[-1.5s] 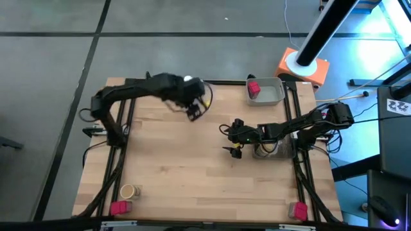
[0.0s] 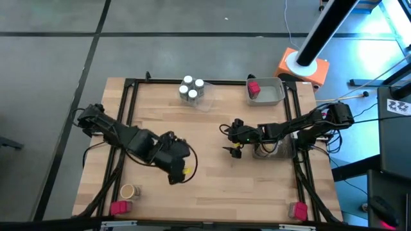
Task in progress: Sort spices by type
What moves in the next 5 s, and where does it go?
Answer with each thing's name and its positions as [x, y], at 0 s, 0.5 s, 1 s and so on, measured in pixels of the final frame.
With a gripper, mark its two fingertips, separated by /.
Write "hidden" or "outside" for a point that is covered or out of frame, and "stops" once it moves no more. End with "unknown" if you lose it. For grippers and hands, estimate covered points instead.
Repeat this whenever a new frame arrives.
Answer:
robot's left gripper: [183, 149]/[188, 168] [165, 169]/[173, 188] [139, 174]/[151, 188] [125, 180]/[139, 193] [123, 185]/[137, 198] [128, 190]/[136, 198] [151, 174]/[157, 184] [175, 160]/[179, 170] [189, 144]/[193, 155] [199, 148]/[200, 158] [200, 146]/[202, 160]
robot's right gripper: [222, 147]/[224, 132] [221, 147]/[223, 131] [221, 147]/[222, 131] [221, 147]/[222, 131] [221, 147]/[222, 131] [221, 147]/[222, 131] [221, 156]/[220, 139] [226, 162]/[226, 145] [228, 165]/[228, 148] stops

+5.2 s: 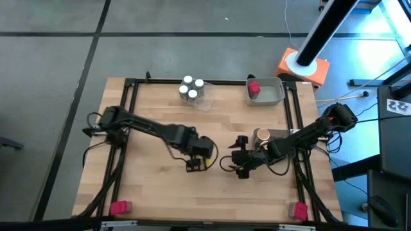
spice jar with tan lid: hidden hidden [202, 153] [202, 153] [202, 151] [233, 139] [259, 128] [272, 124] [273, 128] [268, 132] [265, 131]
spice jar with tan lid: [261, 136] [261, 136] [261, 136] [261, 136] [261, 136] [261, 136] [261, 136] [261, 136] [260, 136] [255, 136] [252, 136]
robot's left gripper: [196, 144]/[198, 159] [186, 151]/[187, 166] [187, 155]/[189, 169] [189, 154]/[191, 168] [190, 152]/[191, 166] stops
robot's right gripper: [229, 166]/[229, 148] [212, 165]/[213, 147] [200, 161]/[202, 144] [198, 161]/[200, 145] [198, 157]/[199, 145] [219, 147]/[222, 134] [255, 131]/[261, 120] [269, 125]/[276, 116] [270, 130]/[278, 122] [262, 135]/[270, 127] [259, 132]/[267, 125]

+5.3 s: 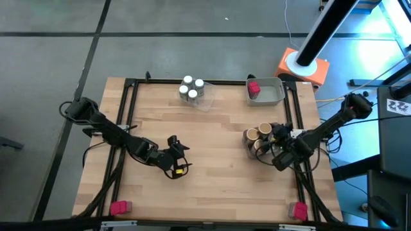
robot's left gripper: [190, 149]/[193, 163] [190, 149]/[193, 163] [190, 149]/[193, 163] [190, 150]/[193, 163] [197, 150]/[198, 165] [201, 160]/[199, 177] [175, 181]/[176, 196] [138, 199]/[143, 212] [121, 202]/[124, 217] stops
robot's right gripper: [258, 132]/[267, 126] [259, 133]/[268, 125] [259, 133]/[268, 126] [259, 136]/[269, 127] [255, 141]/[263, 127] [243, 147]/[249, 133] [242, 151]/[246, 136] [241, 148]/[246, 133] stops

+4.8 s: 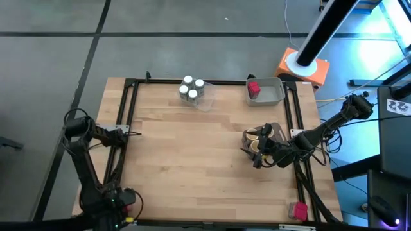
spice tin with red lid: [121, 207] hidden hidden hidden hidden [199, 133] [202, 134] [204, 136] stops
robot's left gripper: [121, 201]/[123, 214] [129, 202]/[132, 211] [153, 185]/[155, 194] [180, 157]/[180, 166] [194, 136]/[195, 144] [204, 130]/[204, 138] [207, 129]/[207, 142] [196, 131]/[196, 146] [191, 142]/[190, 158] [188, 150]/[185, 166] [188, 150]/[185, 165]
robot's right gripper: [241, 148]/[245, 133] [240, 148]/[245, 133] [240, 150]/[245, 135] [240, 151]/[244, 136] [238, 140]/[245, 126] [238, 139]/[244, 125] [239, 139]/[245, 125] [239, 141]/[244, 127] [231, 143]/[236, 129] [213, 139]/[216, 125] [204, 138]/[206, 125]

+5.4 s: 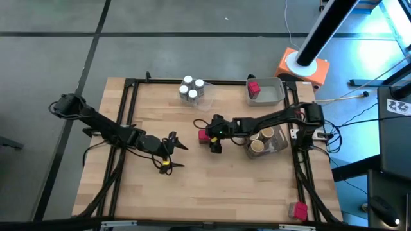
spice tin with red lid: [205, 137] [212, 127] [219, 117] [238, 103] [260, 88] [259, 89] [259, 89] [259, 89] [261, 89] stops
robot's right gripper: [205, 142]/[206, 129] [203, 139]/[204, 131] [213, 125]/[215, 116] [243, 93]/[250, 86] [265, 77]/[274, 72] [268, 79]/[276, 77] [262, 84]/[270, 82] [259, 86]/[268, 84] [260, 84]/[271, 81] [256, 104]/[265, 96] [257, 142]/[261, 132]

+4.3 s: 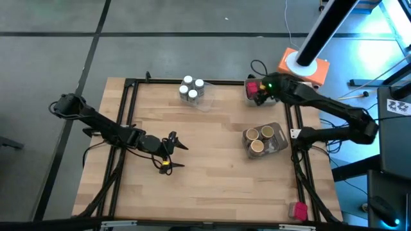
spice tin with red lid: [298, 210] [298, 210] [298, 210] [298, 210] [298, 210] [298, 212] [292, 210] [283, 206] [266, 196] [259, 188] [259, 187]
robot's right gripper: [258, 90]/[269, 84] [256, 127]/[262, 117] [262, 160]/[265, 151] [278, 186]/[284, 178] [294, 204]/[301, 197] [306, 212]/[306, 212] [301, 210]/[301, 210] [283, 202]/[283, 202] [266, 191]/[267, 191] [260, 186]/[260, 185] [262, 178]/[263, 177]

